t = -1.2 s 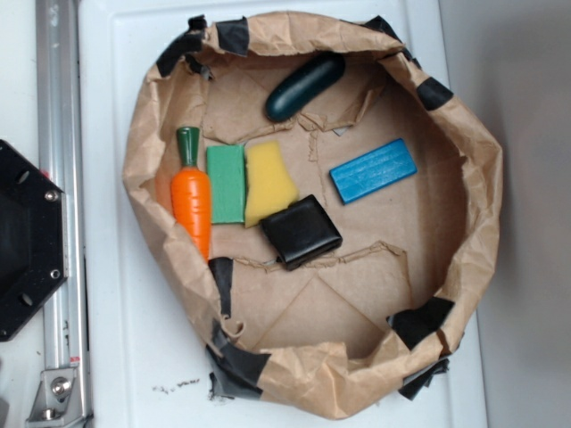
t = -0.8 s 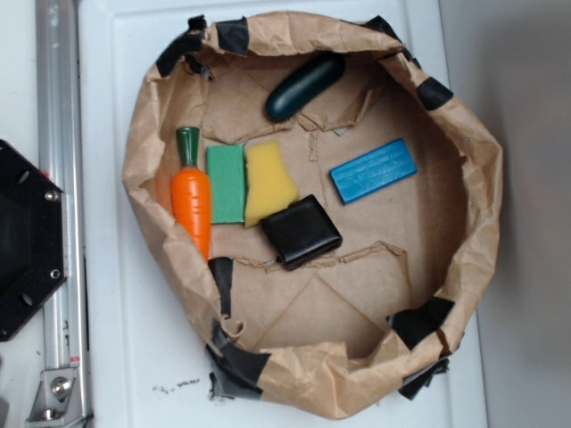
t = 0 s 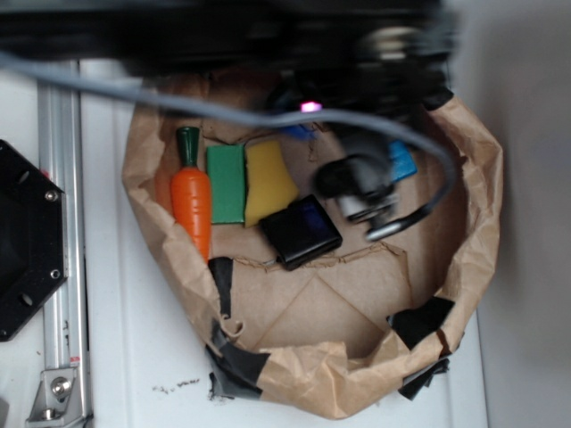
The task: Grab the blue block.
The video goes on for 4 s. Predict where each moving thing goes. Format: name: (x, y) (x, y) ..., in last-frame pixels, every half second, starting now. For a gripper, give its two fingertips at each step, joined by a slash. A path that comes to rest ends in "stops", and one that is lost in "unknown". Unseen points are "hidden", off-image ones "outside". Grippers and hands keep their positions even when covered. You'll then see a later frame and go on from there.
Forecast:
blue block: (373, 170) (373, 154) (373, 144) hidden (376, 152) (375, 158) (375, 164) (367, 158) (359, 152)
black leather wallet: (301, 232) (303, 230) (296, 230) (276, 234) stops
robot's right gripper: (324, 124)/(356, 215) (375, 145)/(396, 218) (347, 180)/(360, 234) (312, 184)/(315, 213) (321, 144)/(331, 200) (356, 145)/(387, 226) (373, 141)/(394, 205) (372, 154)/(385, 194) (348, 137)/(356, 190)

